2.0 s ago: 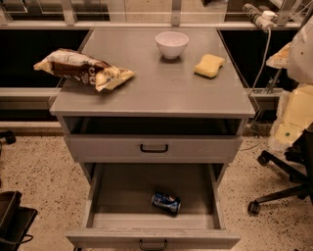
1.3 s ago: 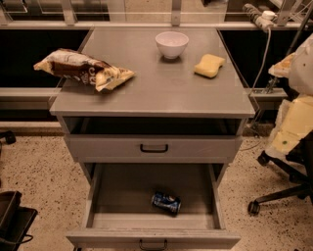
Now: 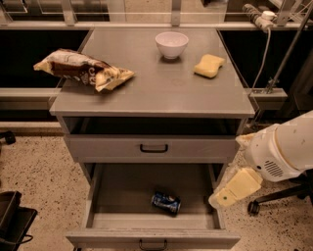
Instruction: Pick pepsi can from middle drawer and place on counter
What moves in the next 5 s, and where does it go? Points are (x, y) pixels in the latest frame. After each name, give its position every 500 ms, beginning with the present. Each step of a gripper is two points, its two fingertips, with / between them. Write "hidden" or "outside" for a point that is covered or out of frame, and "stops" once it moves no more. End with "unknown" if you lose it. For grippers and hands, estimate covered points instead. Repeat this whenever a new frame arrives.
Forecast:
robot gripper: (212, 202)/(237, 140) (201, 207)/(227, 158) (192, 208)/(217, 169) (186, 208)/(212, 171) (173, 203)/(199, 172) (169, 202)/(193, 175) (163, 201)/(189, 177) (159, 202)/(186, 178) (156, 202)/(182, 178) (151, 209)/(179, 184) (147, 215)/(176, 190)

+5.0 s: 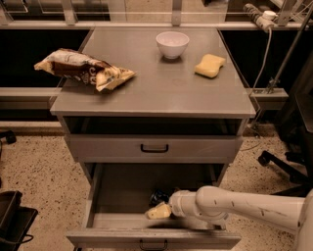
blue pepsi can: (163, 201) (163, 195) (161, 196) (159, 195) (161, 195) (169, 191) (188, 183) (192, 187) (194, 188) (203, 193) (215, 198)
robot gripper: (147, 215)/(176, 190) (146, 219)/(173, 194) (150, 212)/(170, 195) (151, 210)/(168, 195) (154, 209)/(170, 195) (164, 206)/(178, 191) (185, 199)/(197, 181) (191, 203)/(201, 184) (194, 204)/(203, 185) (205, 211)/(213, 190) (218, 219)/(226, 195)

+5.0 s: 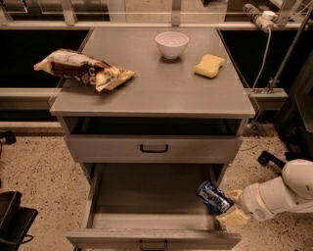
blue pepsi can: (215, 198) (213, 195) (202, 188) (191, 180) (194, 179) (191, 157) (188, 136) (180, 116) (172, 96) (167, 78) (166, 65)
robot gripper: (218, 219)/(226, 195) (217, 215)/(224, 190) (209, 209)/(211, 179) (202, 202)/(198, 168) (204, 201)/(200, 167) (205, 178)/(196, 143) (206, 156)/(193, 120) (200, 133)/(183, 100) (194, 109)/(174, 80) (188, 90)/(168, 62) (184, 78)/(169, 50)

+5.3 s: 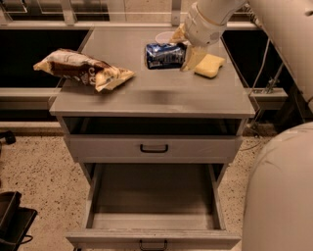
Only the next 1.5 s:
blue pepsi can: (166, 56) (167, 67) (161, 83) (162, 83)
robot gripper: (182, 70)/(170, 42) (180, 82)/(171, 55) (175, 97)/(166, 71) (175, 97)/(166, 71)

